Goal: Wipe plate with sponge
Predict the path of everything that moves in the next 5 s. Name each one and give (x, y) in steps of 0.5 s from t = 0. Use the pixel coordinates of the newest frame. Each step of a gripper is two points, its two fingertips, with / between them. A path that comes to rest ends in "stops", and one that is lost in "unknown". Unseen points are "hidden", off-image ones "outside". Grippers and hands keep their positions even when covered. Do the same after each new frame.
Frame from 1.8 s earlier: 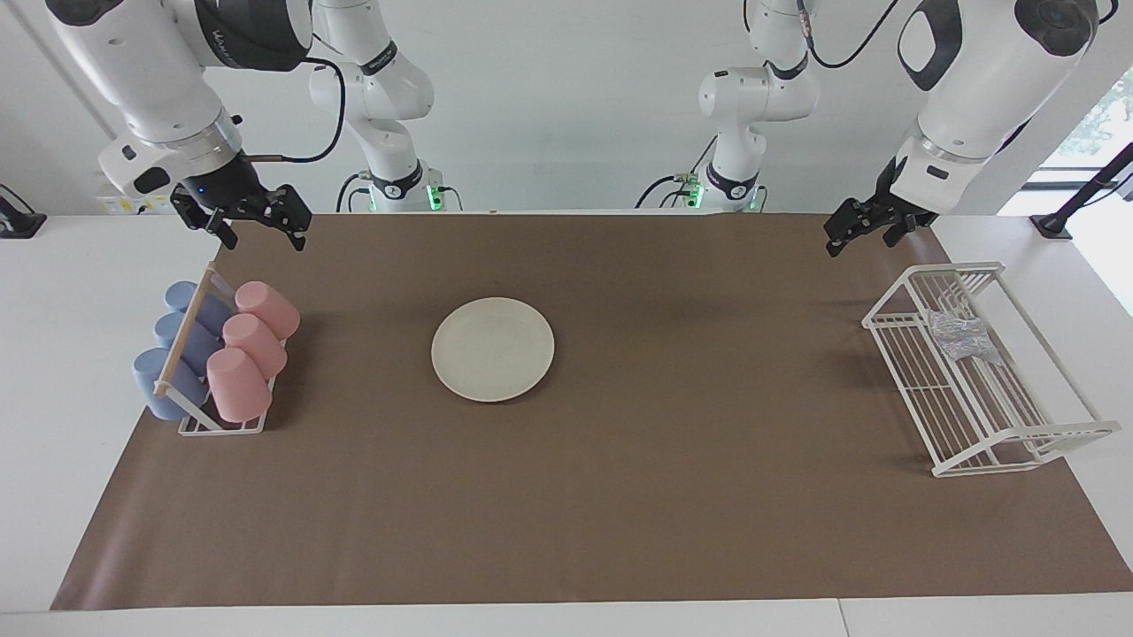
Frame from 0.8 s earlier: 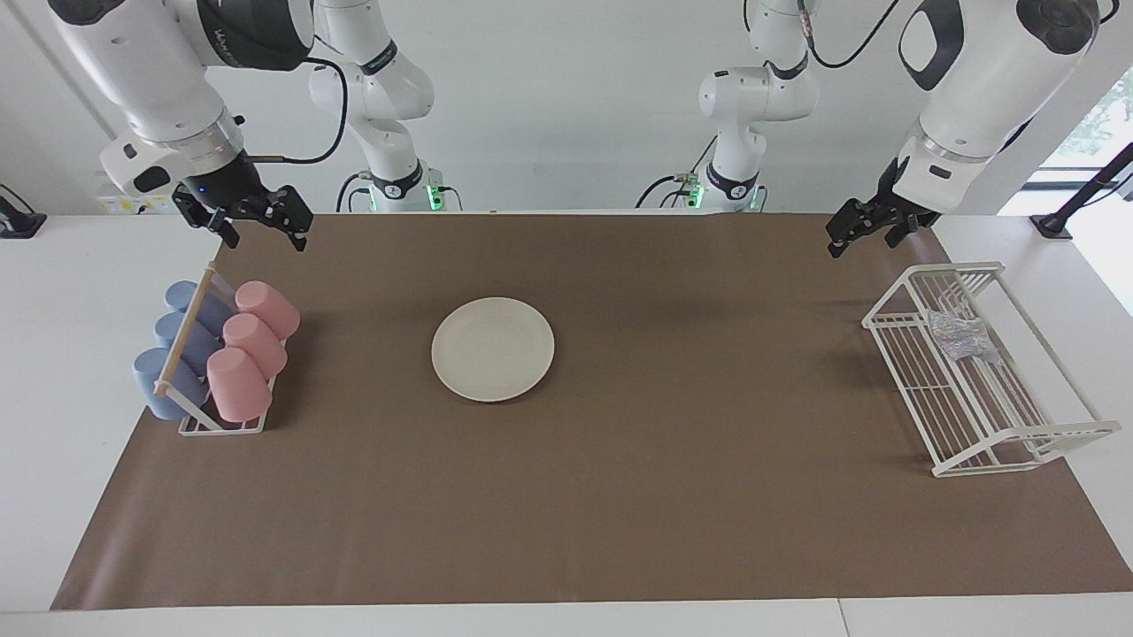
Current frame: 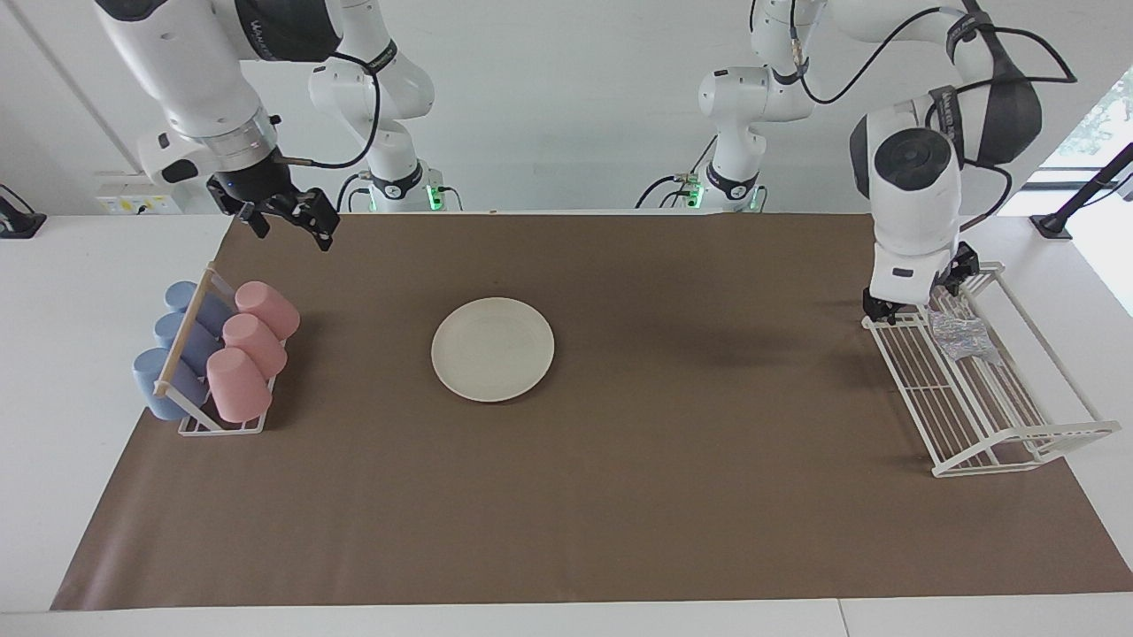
silver mesh sponge: (961, 336) (961, 336) (959, 332) (957, 328) (919, 320) (815, 288) (719, 251) (669, 236) (645, 231) stops
robot's left gripper: (904, 341)/(961, 313) (918, 349)/(973, 321) (936, 345)/(957, 334) (955, 335)/(957, 334) (893, 304)/(895, 303) (803, 275)/(805, 274) (724, 238)/(725, 238) (685, 232)/(685, 233) (666, 226)/(666, 227) stops
robot's right gripper: (296, 230)/(352, 246) (316, 220)/(363, 247) (367, 203)/(406, 237) (389, 197)/(421, 234) (456, 186)/(476, 226) (478, 186)/(494, 226) (533, 185)/(540, 225) (584, 193)/(587, 235) (615, 200)/(624, 238) (624, 201)/(633, 238) (626, 205)/(635, 238)

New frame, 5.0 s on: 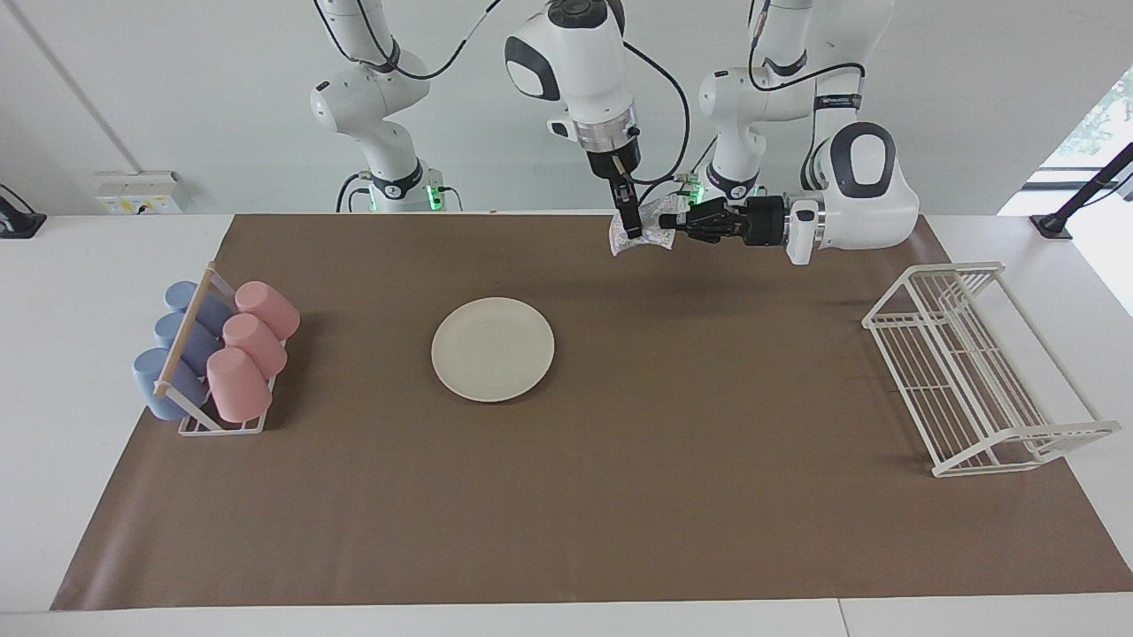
silver mesh sponge: (641, 230) (644, 227) (644, 227) (626, 238) (585, 276) (541, 318) (524, 329) (500, 340) (481, 345) (465, 348) (482, 347)
robot's left gripper: (663, 222)/(663, 223) (662, 219)/(662, 220) (664, 215)/(663, 223) (674, 209)/(672, 231) (682, 231)/(689, 250) (710, 245)/(727, 261) (733, 254)/(762, 269) stops
robot's right gripper: (627, 206)/(635, 238) (635, 225)/(636, 230) (634, 227)/(635, 229) (623, 234)/(624, 236) (545, 292)/(546, 295) (518, 327)/(519, 330) (513, 333)/(514, 336) (498, 341)/(499, 344) (469, 349)/(470, 351) (449, 354)/(451, 357) (470, 351)/(472, 353)

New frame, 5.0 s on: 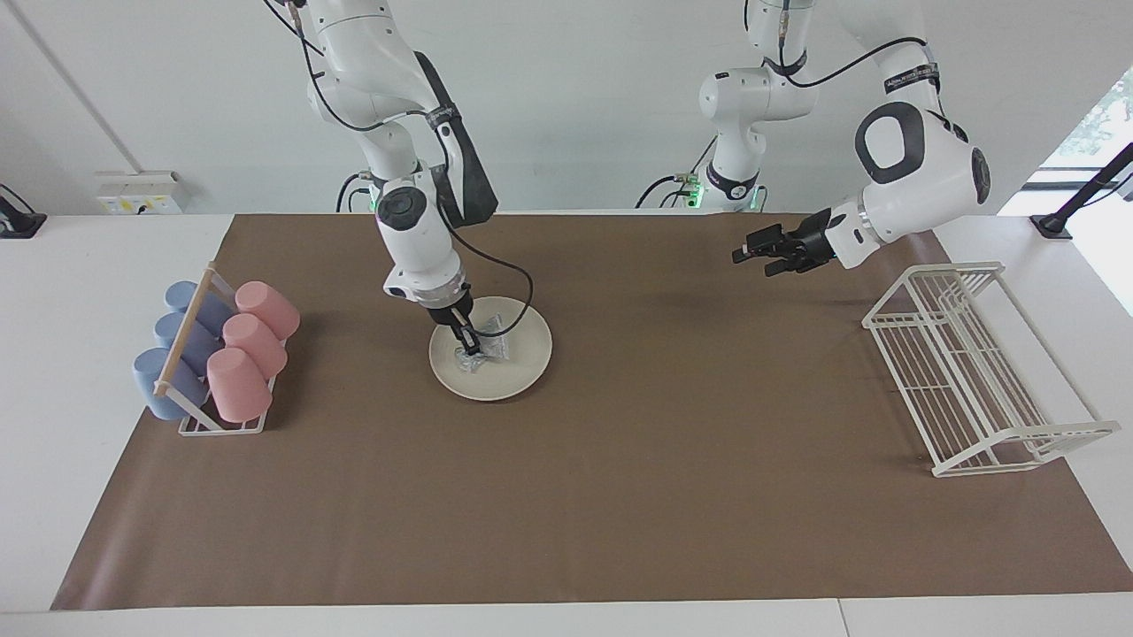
silver mesh sponge: (483, 347) (516, 337) (483, 350) (472, 353) (501, 341) (528, 331) (539, 331) (564, 312) (610, 280) (639, 262) (639, 263)
robot's left gripper: (736, 259)/(765, 272) (736, 260)/(766, 272) (737, 260)/(766, 273) (737, 261)/(767, 273) (737, 261)/(766, 273) (737, 261)/(767, 273) (737, 262)/(766, 273) (732, 264)/(758, 277) (697, 249)/(713, 272) (666, 243)/(679, 271) (662, 247)/(673, 270)
robot's right gripper: (474, 350)/(476, 353) (509, 342)/(510, 345) (475, 355)/(477, 358) (457, 361)/(459, 363) (498, 346)/(500, 348) (516, 338)/(517, 341) (527, 336)/(528, 339) (549, 324)/(550, 326) (603, 280)/(604, 283) (628, 263)/(629, 266) (628, 264)/(629, 267)

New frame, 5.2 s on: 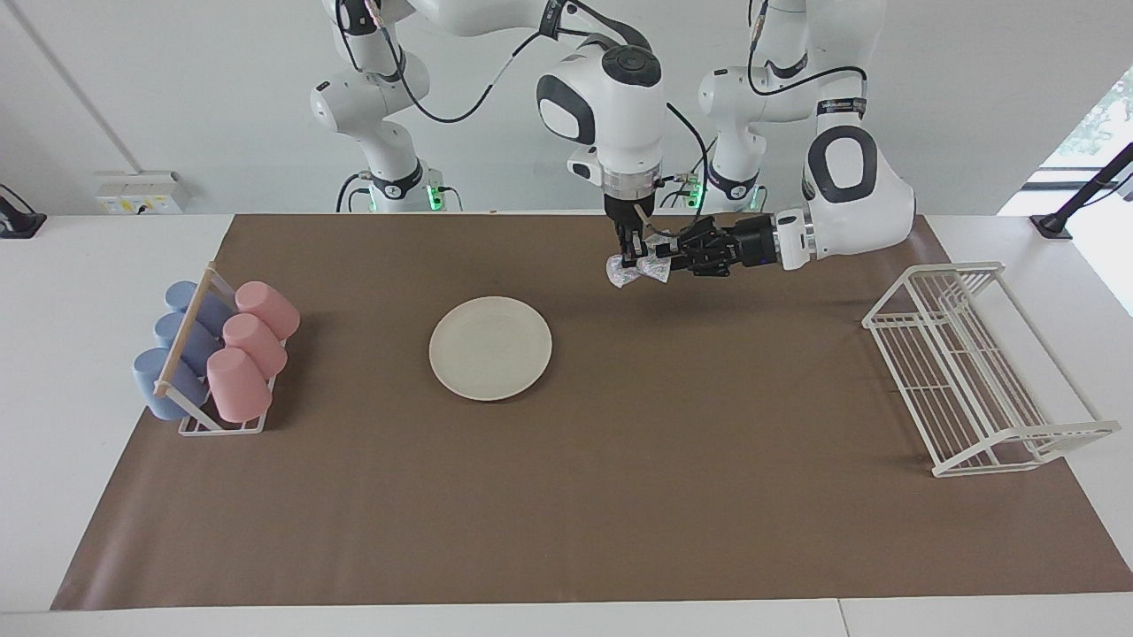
silver mesh sponge: (639, 264) (639, 264) (639, 265) (665, 271) (700, 285) (746, 291) (824, 268) (893, 299) (958, 339) (963, 347) (965, 350)
robot's left gripper: (659, 251)/(666, 266) (660, 259)/(661, 260) (662, 259)/(662, 260) (682, 268)/(683, 268) (699, 278)/(701, 278) (753, 276)/(755, 275) (808, 268)/(809, 267) (871, 303)/(873, 302) (937, 341)/(939, 340) (941, 352)/(943, 351) (930, 358)/(954, 347)
robot's right gripper: (628, 264)/(629, 267) (627, 265)/(628, 268) (618, 257)/(624, 280) (543, 250)/(567, 287) (426, 225)/(469, 252) (323, 225)/(379, 238) (263, 234)/(323, 236) (255, 248)/(316, 249) (251, 248)/(313, 249) stops

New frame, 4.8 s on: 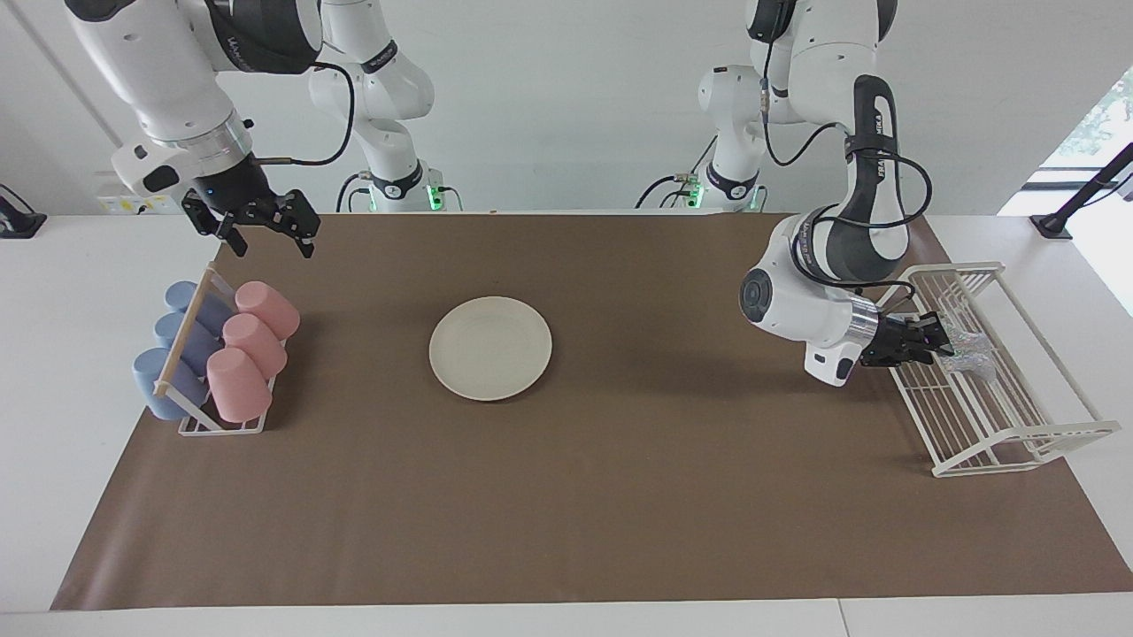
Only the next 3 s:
robot's left gripper: (935, 357)/(949, 350) (914, 363)/(963, 340) (903, 350)/(964, 327) (871, 309)/(929, 290) (854, 234)/(907, 222) (835, 240)/(889, 230) (828, 245)/(880, 237)

